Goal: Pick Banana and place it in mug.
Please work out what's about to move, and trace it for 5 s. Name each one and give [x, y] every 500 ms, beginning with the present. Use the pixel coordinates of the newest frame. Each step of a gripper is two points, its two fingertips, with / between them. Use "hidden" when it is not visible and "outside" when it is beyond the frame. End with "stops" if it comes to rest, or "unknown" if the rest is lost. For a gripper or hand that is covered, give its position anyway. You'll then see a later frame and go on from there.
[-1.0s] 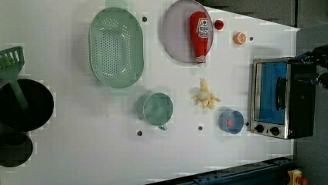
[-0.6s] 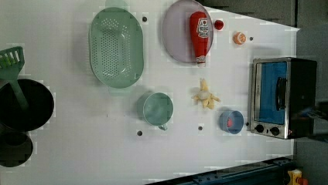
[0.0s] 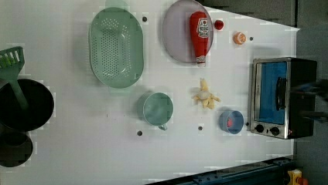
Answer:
peeled plush banana: [206, 96] [206, 96] [206, 96] [207, 95] [208, 93] [210, 92] [238, 98] [265, 103] [249, 107] [209, 109] [168, 112]
black two-finger gripper: [289, 90]/[296, 114] [230, 99]/[246, 113] [218, 94]/[232, 106] [213, 94]/[226, 103] [208, 93]/[219, 100] [205, 92]/[214, 97] [231, 97]/[242, 102] [258, 102]/[270, 107] [242, 106]/[254, 111] [202, 109]/[214, 116] [161, 112]/[173, 121]

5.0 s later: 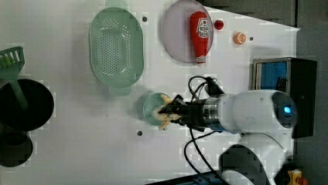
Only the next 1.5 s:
peeled plush banana: [165, 112] [160, 111] [157, 109] [154, 108]
black two-finger gripper: [158, 112]/[170, 121] [165, 105]/[179, 117] [177, 98]/[192, 113] [188, 90]/[204, 109]

